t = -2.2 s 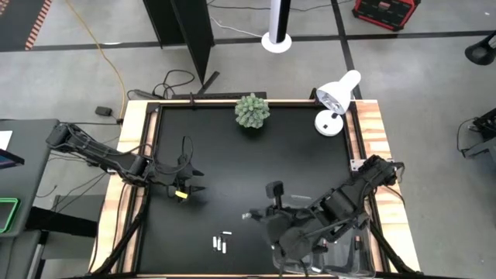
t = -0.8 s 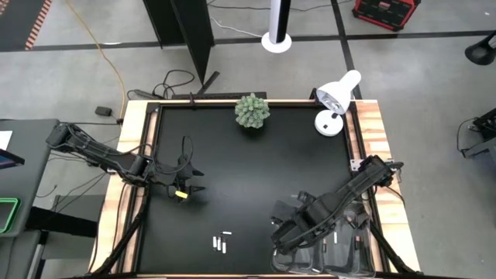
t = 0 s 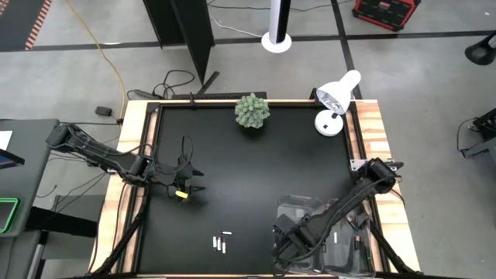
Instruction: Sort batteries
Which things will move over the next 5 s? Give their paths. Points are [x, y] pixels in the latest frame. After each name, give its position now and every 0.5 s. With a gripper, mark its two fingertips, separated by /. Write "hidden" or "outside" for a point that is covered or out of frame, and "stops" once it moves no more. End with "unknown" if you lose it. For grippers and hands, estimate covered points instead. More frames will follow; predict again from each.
right gripper: [299, 232]/[297, 239] [301, 231]/[294, 242] [283, 233]/[279, 244] [266, 234]/[264, 246] [233, 230]/[232, 242] [224, 232]/[223, 243] stops

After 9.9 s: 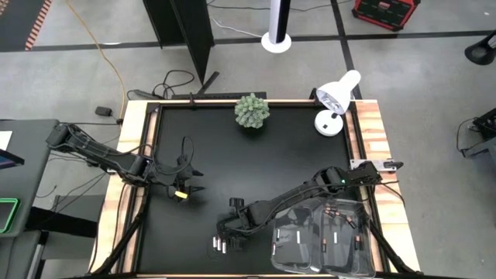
thin white battery: hidden hidden hidden hidden hidden hidden hidden [230, 223] [264, 229] [278, 233] hidden
right gripper: [225, 229]/[225, 238] [225, 229]/[225, 238] [225, 229]/[225, 238] [224, 230]/[224, 237] [224, 230]/[224, 235] [222, 228]/[222, 232] [218, 222]/[218, 226] [228, 222]/[228, 227] [260, 231]/[259, 237] [281, 248]/[278, 254] [276, 248]/[273, 255]

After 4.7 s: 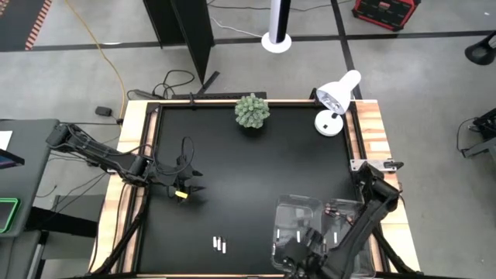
thin white battery: [278, 233] hidden hidden hidden hidden hidden [277, 243] stops
right gripper: [286, 257]/[283, 263] [271, 246]/[269, 252] [263, 245]/[260, 251] [240, 244]/[239, 251] [224, 243]/[223, 250] stops

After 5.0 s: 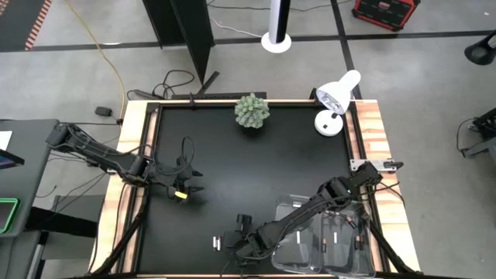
white battery: hidden hidden hidden hidden hidden [235, 241] [257, 246] hidden hidden hidden [305, 262]
right gripper: [224, 243]/[223, 250] [222, 243]/[222, 250] [221, 243]/[221, 250] [223, 243]/[223, 250] [226, 243]/[226, 250] [237, 237]/[236, 245] [273, 248]/[270, 255] [297, 257]/[293, 264] [302, 257]/[298, 266] [271, 247]/[268, 257] [231, 234]/[229, 244]

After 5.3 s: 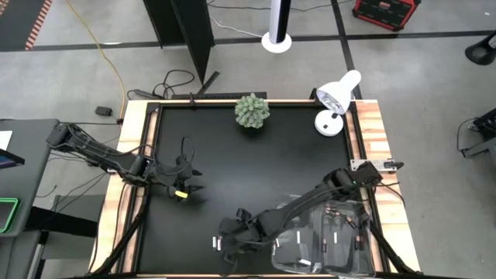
left gripper: [203, 174]/[205, 188] [203, 174]/[205, 188] [203, 186]/[203, 199] [204, 204]/[201, 218] [204, 223]/[199, 237] [208, 232]/[201, 246] [213, 234]/[207, 248] [218, 237]/[212, 250] stops
right gripper: [222, 238]/[219, 248] [220, 238]/[216, 249] [219, 234]/[216, 246] [219, 227]/[217, 241] [219, 219]/[217, 236] stops

